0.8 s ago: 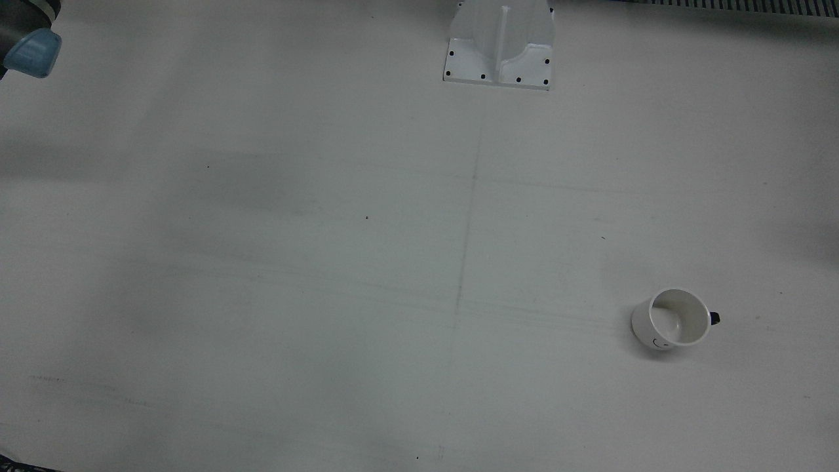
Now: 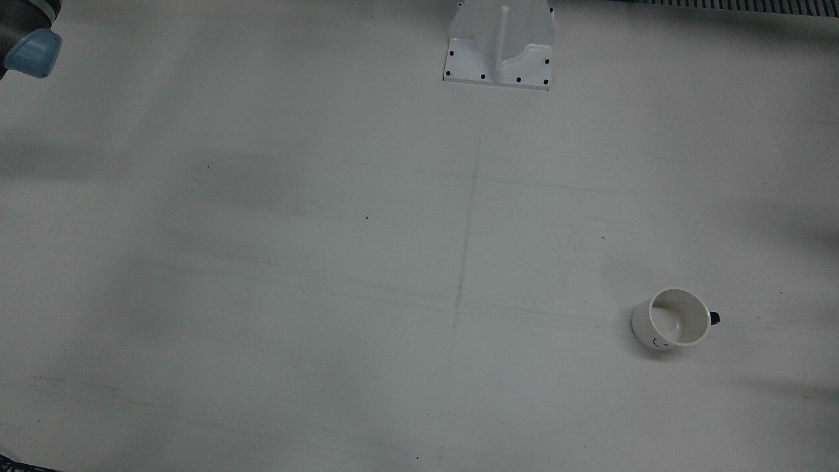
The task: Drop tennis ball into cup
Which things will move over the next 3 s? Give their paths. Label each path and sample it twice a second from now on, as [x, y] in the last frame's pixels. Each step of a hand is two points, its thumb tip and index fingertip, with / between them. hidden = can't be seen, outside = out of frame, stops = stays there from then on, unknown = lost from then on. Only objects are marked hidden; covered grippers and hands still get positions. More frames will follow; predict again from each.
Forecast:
yellow tennis ball: hidden hidden [780, 308] [752, 303] [721, 298] [693, 312] [669, 325]
white and black robot hand: outside outside [734, 264]/[716, 349] [717, 260]/[699, 356] [697, 257]/[679, 364] outside outside

